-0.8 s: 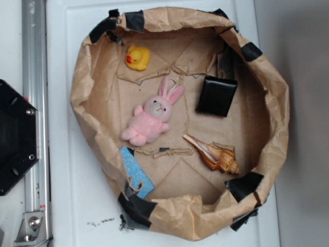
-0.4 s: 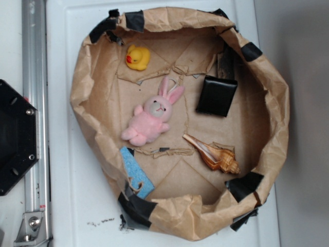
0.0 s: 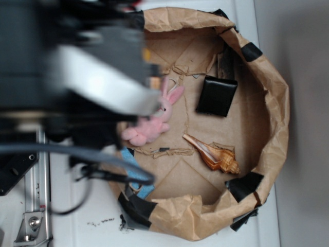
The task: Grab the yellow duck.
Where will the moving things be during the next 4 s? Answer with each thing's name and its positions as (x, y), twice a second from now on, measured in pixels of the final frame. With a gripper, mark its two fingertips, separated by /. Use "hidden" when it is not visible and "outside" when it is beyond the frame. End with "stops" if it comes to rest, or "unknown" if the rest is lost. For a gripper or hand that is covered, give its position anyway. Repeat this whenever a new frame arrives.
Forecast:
black robot gripper: (153, 81)/(87, 77) (168, 74)/(115, 68) (176, 68)/(130, 61) (172, 65)/(127, 59) (162, 58)/(119, 51) (159, 59)/(119, 52) (151, 60)/(125, 54) (151, 54)/(131, 48) (172, 72)/(148, 67)

